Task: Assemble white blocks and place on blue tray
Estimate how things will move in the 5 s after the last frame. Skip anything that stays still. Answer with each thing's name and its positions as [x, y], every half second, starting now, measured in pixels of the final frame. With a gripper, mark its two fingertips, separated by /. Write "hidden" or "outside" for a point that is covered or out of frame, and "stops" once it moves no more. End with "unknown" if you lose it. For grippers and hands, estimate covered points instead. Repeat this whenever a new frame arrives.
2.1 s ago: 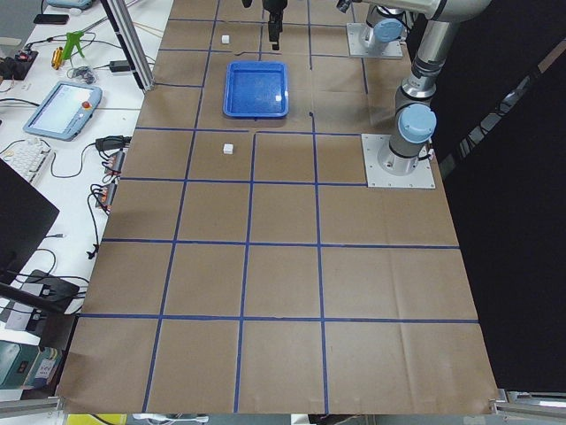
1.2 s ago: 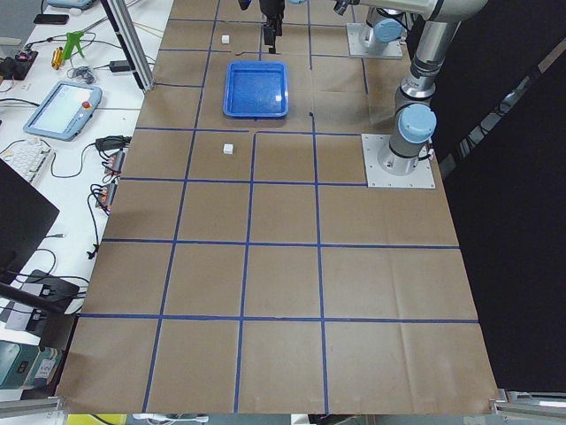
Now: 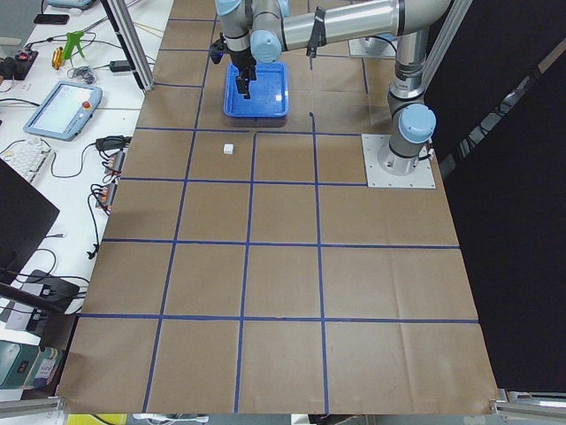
white block: [228, 149] [228, 149] [228, 149] [228, 149] [228, 149] [228, 148] [231, 138] [233, 128] [240, 112] [249, 91] [257, 84]
robot's left gripper: [248, 98]/[254, 81] [227, 125]/[232, 108] [218, 148]/[224, 131] [220, 155]/[226, 138] [223, 156]/[228, 142] [227, 156]/[231, 144] [228, 151]/[231, 145] [231, 137]/[237, 132] [234, 113]/[242, 111] [244, 89]/[253, 88] [254, 87]/[262, 87]
robot's right gripper: outside outside outside outside outside outside [239, 5]/[220, 6] [237, 21]/[219, 22] [234, 32]/[216, 30] [237, 39]/[219, 38] [235, 41]/[220, 39]

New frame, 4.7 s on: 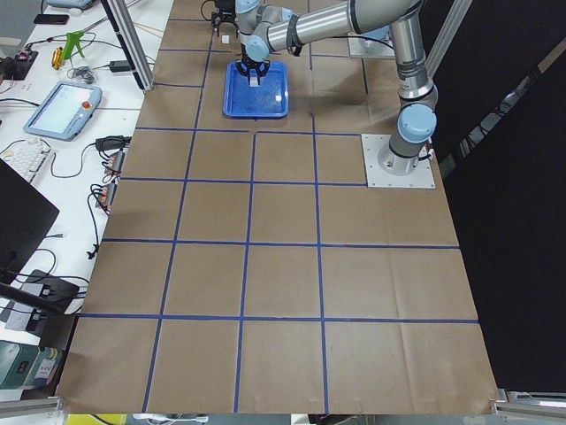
white block: [254, 81] [260, 87] [262, 89] stops
white block: [225, 39] [225, 39] [225, 39] [225, 29] [227, 18] [238, 9] [247, 20] [255, 38] [258, 53] [259, 66] [259, 78]
robot's left gripper: [251, 85]/[259, 85] [257, 89]/[264, 89] [258, 91]/[266, 92] [258, 92]/[270, 93] [257, 88]/[271, 88] [264, 67]/[280, 66] [279, 56]/[300, 50] [286, 54]/[299, 41] [280, 60]/[284, 44] [284, 58]/[289, 42] [285, 55]/[291, 39]
robot's right gripper: [237, 40]/[220, 39] [234, 41]/[220, 40] [230, 41]/[223, 40] [227, 35]/[221, 34] [232, 21]/[225, 20] [241, 11]/[234, 10] [260, 19]/[252, 18] [263, 38]/[256, 38] [264, 63]/[256, 61] [264, 74]/[256, 73] [264, 83]/[257, 81]

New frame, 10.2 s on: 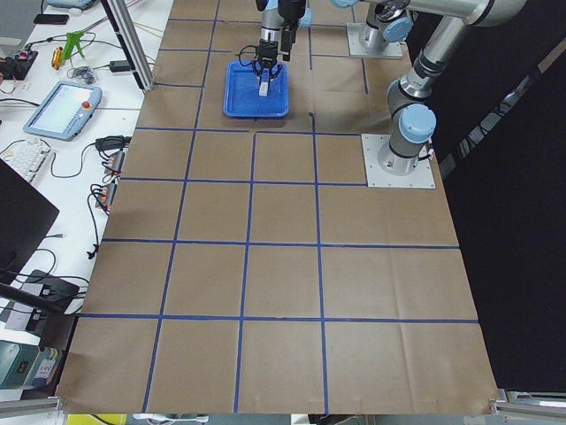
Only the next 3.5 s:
robot's right gripper: [269, 89]/[262, 87] [269, 88]/[261, 87] [272, 88]/[259, 86] [273, 84]/[254, 81] [270, 67]/[251, 65] [269, 36]/[253, 31] [270, 11]/[265, 1] outside

